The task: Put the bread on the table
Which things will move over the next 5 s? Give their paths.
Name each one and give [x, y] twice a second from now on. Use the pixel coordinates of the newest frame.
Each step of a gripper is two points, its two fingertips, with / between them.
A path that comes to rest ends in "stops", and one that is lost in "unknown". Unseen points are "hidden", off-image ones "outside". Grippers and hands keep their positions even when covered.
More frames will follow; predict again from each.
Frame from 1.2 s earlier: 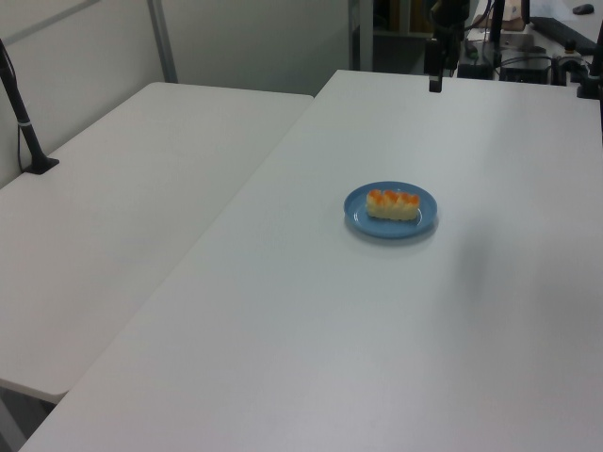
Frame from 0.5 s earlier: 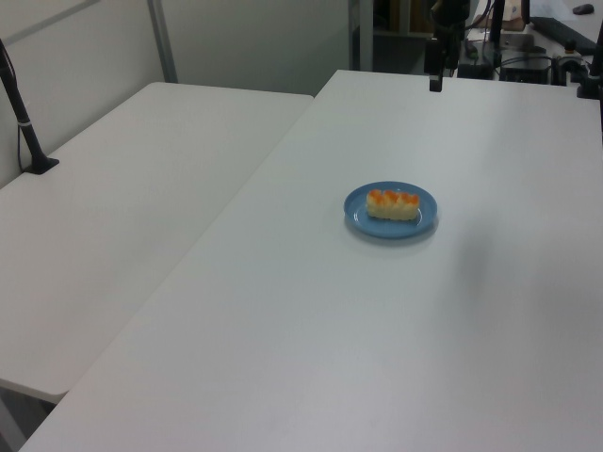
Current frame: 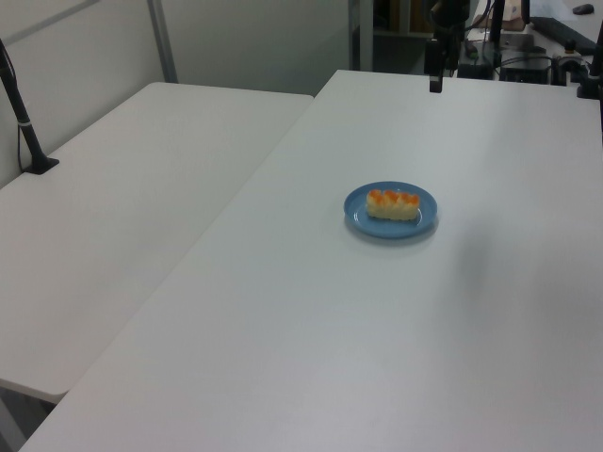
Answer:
bread loaf with orange top: [393, 205] [393, 205] [393, 205] [393, 205] [393, 205] [393, 205] [393, 184] [411, 150] [417, 148] [414, 158] [414, 158]
gripper: [451, 70]/[436, 91] [444, 86]/[428, 107] [419, 133]/[405, 155] [406, 169]/[393, 191] [400, 187]/[388, 211] [395, 203]/[388, 219] [395, 185]/[389, 196] [413, 152]/[408, 163] [418, 148]/[414, 161] [413, 140]/[405, 162] [404, 117]/[390, 140]

